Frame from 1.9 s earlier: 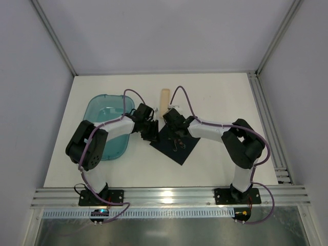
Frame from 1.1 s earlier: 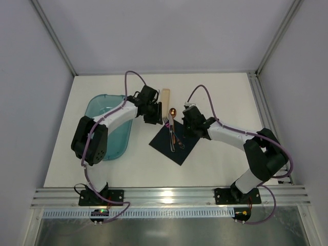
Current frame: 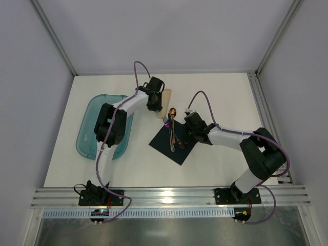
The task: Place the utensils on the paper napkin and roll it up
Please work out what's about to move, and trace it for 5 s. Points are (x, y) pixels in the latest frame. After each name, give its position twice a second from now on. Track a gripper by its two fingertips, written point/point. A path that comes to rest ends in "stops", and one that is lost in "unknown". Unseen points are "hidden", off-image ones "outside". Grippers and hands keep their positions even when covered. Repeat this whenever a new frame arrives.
narrow beige tray: (163, 104) (154, 102) (150, 101) stops
robot's left gripper: (157, 111)/(160, 111) (149, 110)/(150, 110) (142, 112)/(148, 111) (148, 112)/(155, 112) (158, 138)/(162, 139) (177, 133)/(177, 133) (179, 137)/(179, 137) (177, 138)/(177, 138) (176, 138)/(177, 139) (166, 122)/(173, 123) (143, 130)/(152, 131)
robot's right gripper: (185, 140)/(185, 140) (186, 140)/(186, 140) (185, 141)/(185, 141) (183, 143)/(183, 143) (182, 144)/(182, 144) (182, 145)/(182, 145) (183, 144)/(183, 144) (183, 144)/(183, 144) (183, 144)/(183, 144) (179, 142)/(187, 146) (171, 153)/(181, 164)

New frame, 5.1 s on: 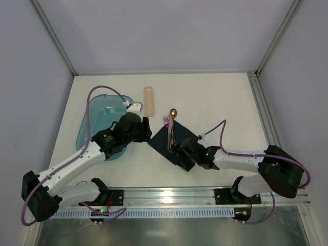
robot's left gripper: (142, 132)/(151, 133) (140, 140)/(148, 140) (149, 150)/(153, 150) (163, 151)/(166, 152) (170, 149)/(173, 149) (170, 146)/(173, 147) (169, 146)/(173, 147) (168, 146)/(172, 146) (167, 143)/(171, 143) (170, 148)/(173, 149) (171, 150)/(174, 151)
robot's right gripper: (169, 151)/(178, 163) (170, 142)/(178, 155) (170, 136)/(178, 148) (174, 139)/(181, 150) (178, 136)/(184, 141) (177, 132)/(182, 130) (174, 140)/(178, 136) (173, 142)/(175, 141) (177, 143)/(177, 143) (178, 142)/(178, 142) (180, 141)/(181, 140)

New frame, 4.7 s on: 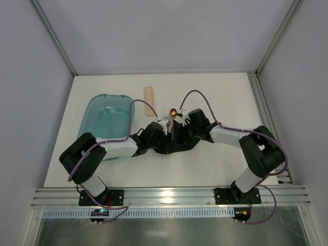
robot's left gripper: (171, 150)/(174, 151) (171, 149)/(174, 150) (171, 149)/(174, 149) (168, 149)/(171, 150) (174, 143)/(177, 144) (176, 146)/(179, 147) stops
robot's right gripper: (178, 141)/(178, 141) (181, 142)/(181, 142) (184, 147)/(184, 147) (186, 146)/(186, 146) (187, 146)/(187, 146) (186, 147)/(186, 147) (185, 143)/(193, 144) (184, 141)/(196, 146) (190, 132)/(203, 137) (189, 134)/(203, 137) (180, 136)/(192, 138)

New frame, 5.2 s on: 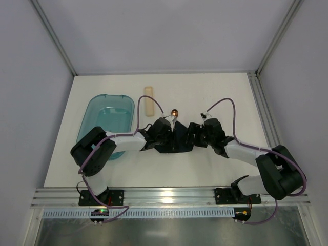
robot's right gripper: (180, 139)/(192, 142) (180, 138)/(190, 140) (176, 141)/(186, 142) (181, 144)/(192, 145) (183, 147)/(194, 149) (181, 147)/(191, 147) (185, 150)/(190, 149) (184, 150)/(189, 149) (187, 150)/(187, 150) (185, 149)/(187, 148) (183, 149)/(186, 149)

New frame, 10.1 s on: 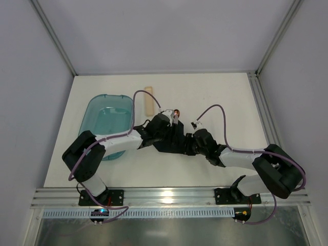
robot's left gripper: (172, 141)/(179, 142) (172, 136)/(180, 137) (168, 139)/(176, 141) (166, 140)/(175, 141) (167, 141)/(173, 142) (169, 140)/(169, 140) (169, 140)/(169, 140) (169, 140)/(169, 140) (169, 140)/(169, 140) (166, 141)/(166, 141) (164, 141)/(164, 141)

